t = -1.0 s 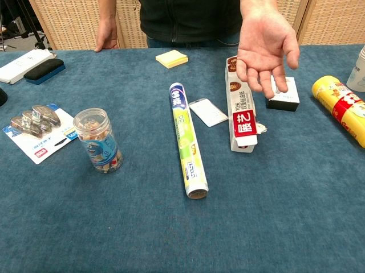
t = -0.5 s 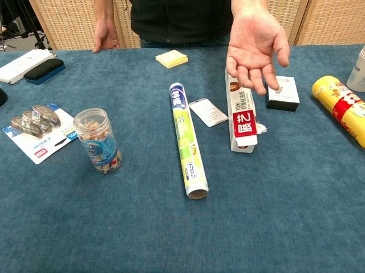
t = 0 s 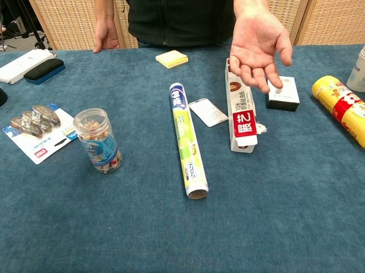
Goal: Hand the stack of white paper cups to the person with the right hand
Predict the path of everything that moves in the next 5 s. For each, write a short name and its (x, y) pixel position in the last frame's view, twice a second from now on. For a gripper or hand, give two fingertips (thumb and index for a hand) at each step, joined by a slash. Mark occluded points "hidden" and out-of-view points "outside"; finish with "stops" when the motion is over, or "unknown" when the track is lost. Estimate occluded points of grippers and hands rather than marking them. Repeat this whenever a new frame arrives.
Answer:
stack of white paper cups: (363, 69) (363, 69) (363, 69) (363, 69) (364, 76) hidden hidden hidden hidden (287, 16) (287, 30)
black robot gripper: outside outside outside outside outside outside outside outside outside (300, 29)/(294, 3) (306, 56)/(313, 2)
human hand on the right: (287, 64)/(280, 87) (293, 62)/(286, 84) (298, 58)/(291, 80) (300, 60)/(294, 82) (302, 59)/(296, 81) (301, 57)/(296, 79) (304, 57)/(298, 78) (306, 56)/(301, 78) (305, 57)/(300, 79) (298, 60)/(293, 79) (294, 60)/(291, 71)

